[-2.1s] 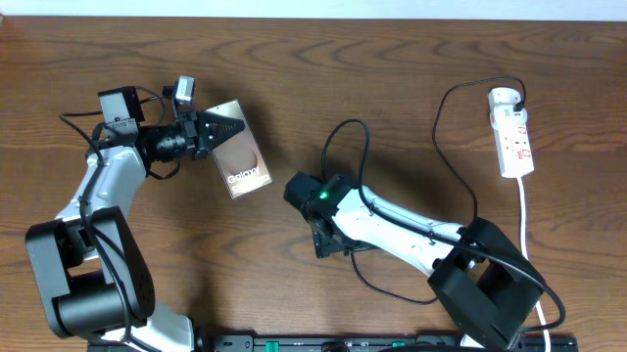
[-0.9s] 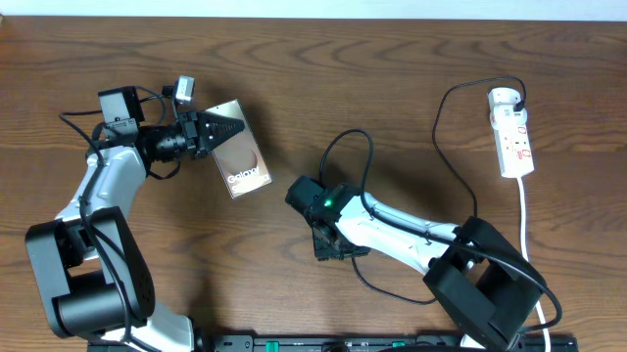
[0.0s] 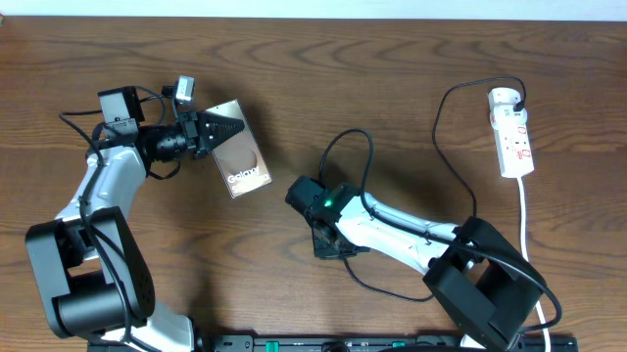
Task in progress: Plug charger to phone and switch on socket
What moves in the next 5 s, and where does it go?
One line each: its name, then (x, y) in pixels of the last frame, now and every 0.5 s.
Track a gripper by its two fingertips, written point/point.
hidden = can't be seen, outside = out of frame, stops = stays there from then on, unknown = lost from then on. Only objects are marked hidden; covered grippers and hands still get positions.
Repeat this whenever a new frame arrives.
black charger cable: (470, 194) (470, 194) (469, 194) (469, 194) (470, 194) (454, 175) (461, 181) (469, 185) (470, 184) (464, 186) (455, 189)
robot's right gripper: (338, 249)/(342, 249) (340, 249)/(340, 249) (334, 249)/(347, 248) (339, 247)/(339, 247) (347, 237)/(347, 237) (342, 196)/(342, 196) (337, 203)/(337, 203) (383, 218)/(383, 218) (373, 229)/(373, 229) (373, 229)/(373, 229) (361, 223)/(361, 223)

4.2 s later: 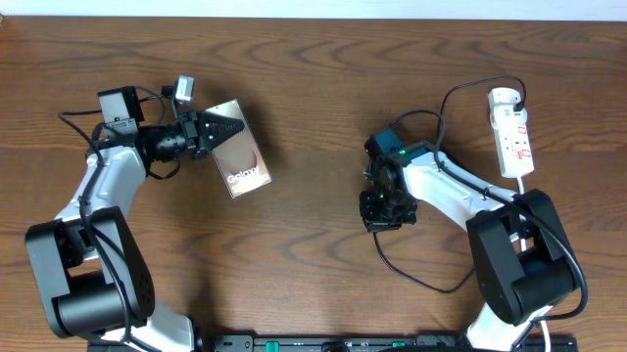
Galaxy smartphone: (236, 149) (236, 149) (236, 149) (236, 147) (233, 133) (232, 115) (242, 113) (248, 114) (247, 115) (229, 112) (216, 110)
black charger cable: (470, 184) (460, 187) (451, 191) (440, 193) (432, 188) (428, 182) (425, 179) stops
robot's left gripper: (241, 124)/(241, 124) (241, 124)/(241, 124) (241, 124)/(241, 124) (240, 123)/(241, 123) (238, 112)/(238, 112) (232, 89)/(232, 89) (252, 89)/(252, 88) (252, 89)/(252, 88) (253, 90)/(253, 90) (239, 87)/(239, 86) (217, 85)/(216, 85)
robot's right gripper: (371, 229)/(374, 229) (373, 228)/(373, 228) (318, 220)/(318, 220) (300, 223)/(300, 223) (286, 215)/(286, 215) (278, 198)/(278, 198) (274, 189)/(274, 189) stops

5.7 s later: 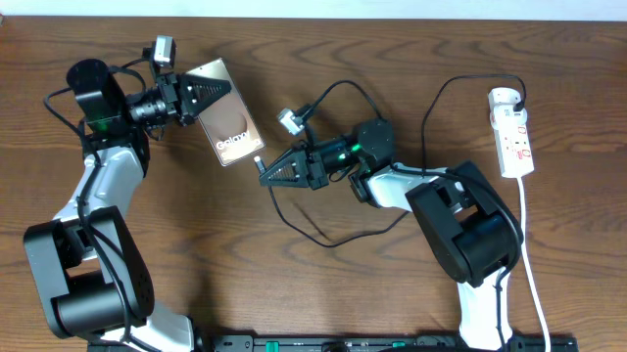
Galaxy smartphone: (225, 111) (229, 112) (232, 112) (238, 112) (240, 112) (240, 112) (240, 112) (240, 112) (240, 112) (242, 111) (249, 110)
robot's left gripper: (228, 87)/(228, 86) (229, 87)/(229, 86) (236, 88)/(236, 87) (245, 88)/(245, 88) (245, 88)/(245, 88) (245, 88)/(245, 88) (245, 88)/(245, 88) (245, 88)/(245, 88) (245, 87)/(245, 87) (247, 87)/(247, 87) (255, 86)/(255, 86)

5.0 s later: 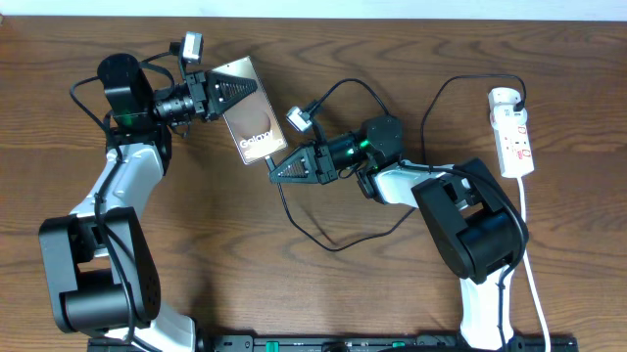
Galaxy smartphone: (249, 110) (250, 109) (253, 109) (256, 110) (260, 115) (264, 121) (251, 145) (235, 171) (221, 188) (221, 192) (220, 197)
black charger cable: (421, 177) (422, 177) (423, 177) (423, 177) (424, 180) (425, 182) (427, 191) (428, 200) (425, 207) stops
robot's left gripper: (255, 86)/(255, 86) (254, 85)/(254, 85) (261, 86)/(261, 86) (262, 85)/(262, 85) (264, 87)/(264, 87) (274, 99)/(274, 98) (241, 97)/(241, 96) (228, 161)/(229, 160) (216, 171)/(217, 170) (216, 180)/(218, 179) (214, 185)/(218, 182)
robot's right gripper: (272, 176)/(272, 176) (276, 174)/(276, 174) (279, 174)/(279, 174) (281, 172)/(281, 172) (282, 168)/(282, 168) (290, 152)/(284, 145) (291, 156)/(284, 149) stops

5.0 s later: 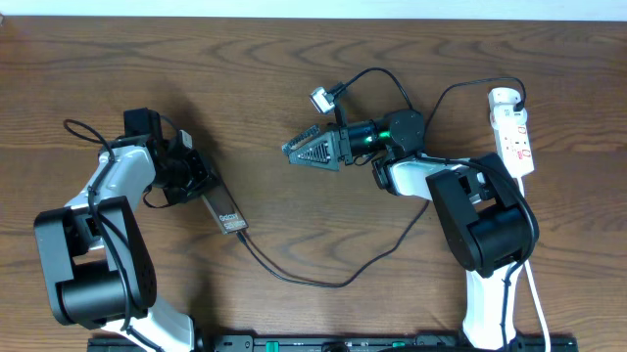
Galaxy smartphone: (220, 197) (234, 194) (239, 194) stops
robot's left gripper: (214, 185)/(218, 182) (210, 190)/(222, 181) (209, 195)/(229, 179) (202, 155)/(232, 141) (198, 150)/(230, 141) (200, 153)/(231, 143) (204, 159)/(234, 146) stops
robot's right gripper: (292, 158)/(285, 151) (292, 158)/(285, 151) (292, 159)/(285, 151) (334, 129)/(328, 130) (325, 111)/(323, 123) (341, 135)/(364, 153) (491, 89)/(539, 108) (538, 86)/(589, 100) (499, 108)/(536, 123) stops

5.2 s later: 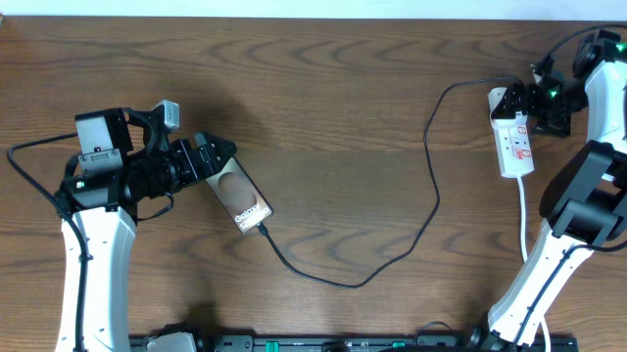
robot's right gripper: (495, 115)/(532, 129) (488, 114)/(525, 126) (486, 119)/(523, 131) (499, 104)/(538, 118) (501, 103)/(539, 116) (487, 113)/(524, 126) (485, 118)/(522, 131) (480, 118)/(518, 129) (488, 102)/(528, 117) (586, 55)/outside (602, 51)/outside

